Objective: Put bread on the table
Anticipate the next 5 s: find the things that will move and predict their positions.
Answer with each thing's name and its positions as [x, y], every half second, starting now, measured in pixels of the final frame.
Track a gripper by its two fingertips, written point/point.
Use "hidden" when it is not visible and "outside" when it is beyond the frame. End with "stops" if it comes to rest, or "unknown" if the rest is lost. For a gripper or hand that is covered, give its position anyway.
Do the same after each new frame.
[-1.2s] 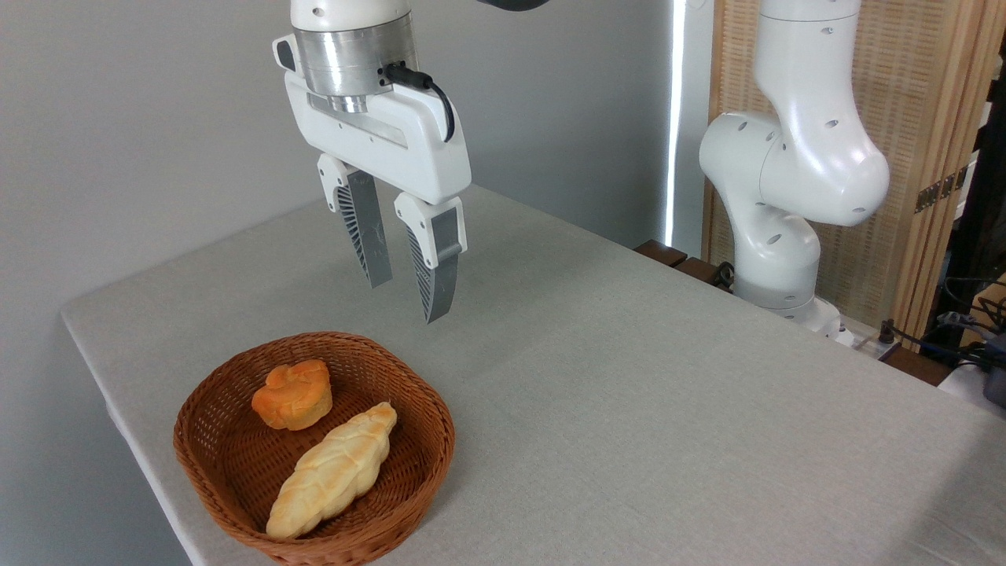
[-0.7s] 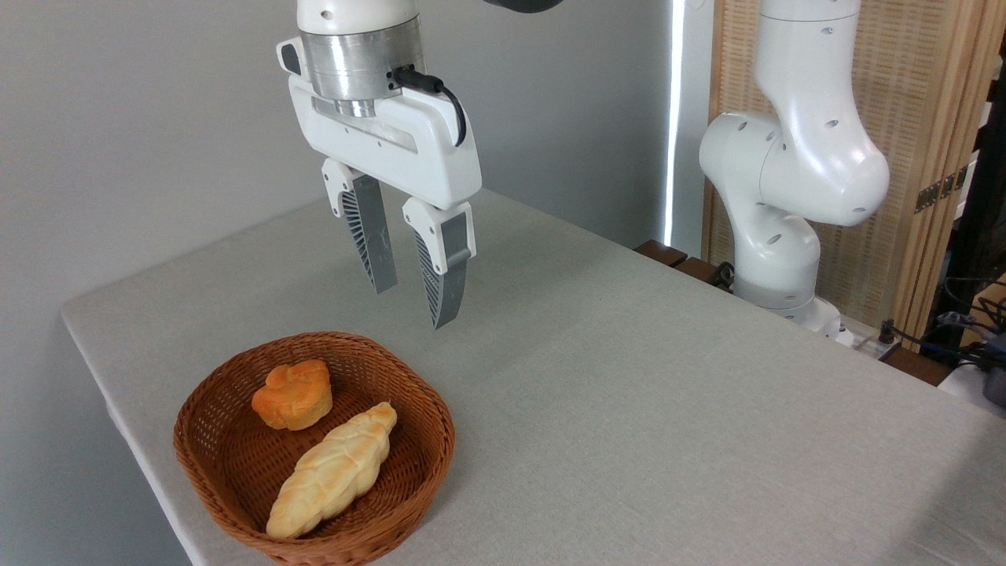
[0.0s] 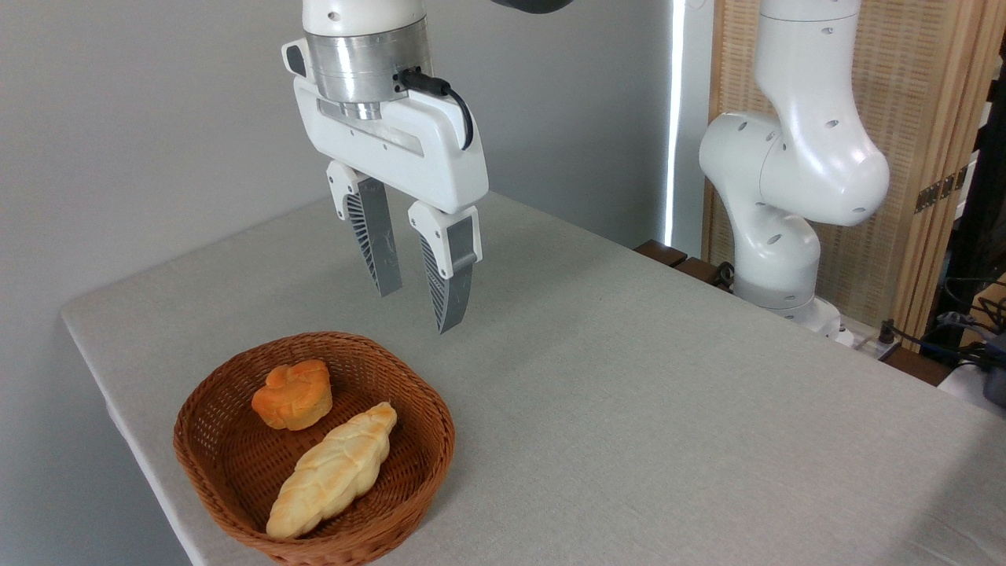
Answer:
small orange bread bun: [292, 395] [292, 395] [292, 395] [292, 395] [292, 395] [292, 395] [292, 395] [291, 394] [286, 394] [282, 393] [296, 366]
robot gripper: [390, 294]/[448, 330] [390, 294]/[448, 330] [348, 307]/[402, 349] [306, 321]/[356, 367] [272, 336]/[319, 386] [275, 357]/[320, 405] [277, 370]/[318, 416] [276, 372]/[315, 415] [275, 374]/[310, 410] [274, 376]/[304, 406] [289, 348]/[319, 377]

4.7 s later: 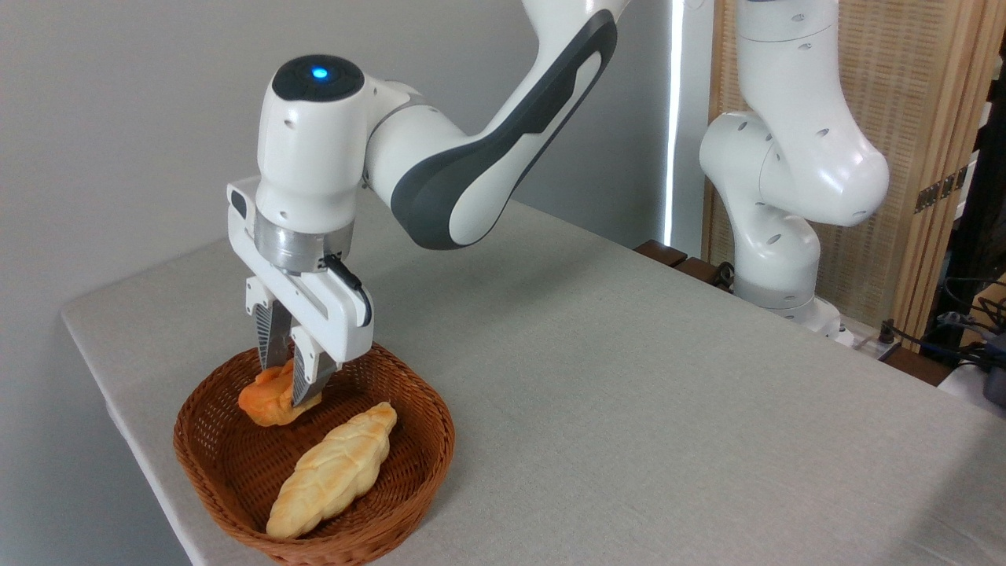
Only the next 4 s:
small orange bread bun: [280, 393] [310, 350] [372, 332] [434, 313] [441, 329] [447, 340] [456, 349] stops
robot gripper: [274, 377]/[302, 404] [303, 331]/[333, 361] [366, 313]/[392, 342] [429, 294]/[451, 322] [429, 294]/[454, 327] [427, 289]/[456, 326] [418, 266]/[456, 306] [366, 274]/[414, 313] [373, 275]/[424, 312]

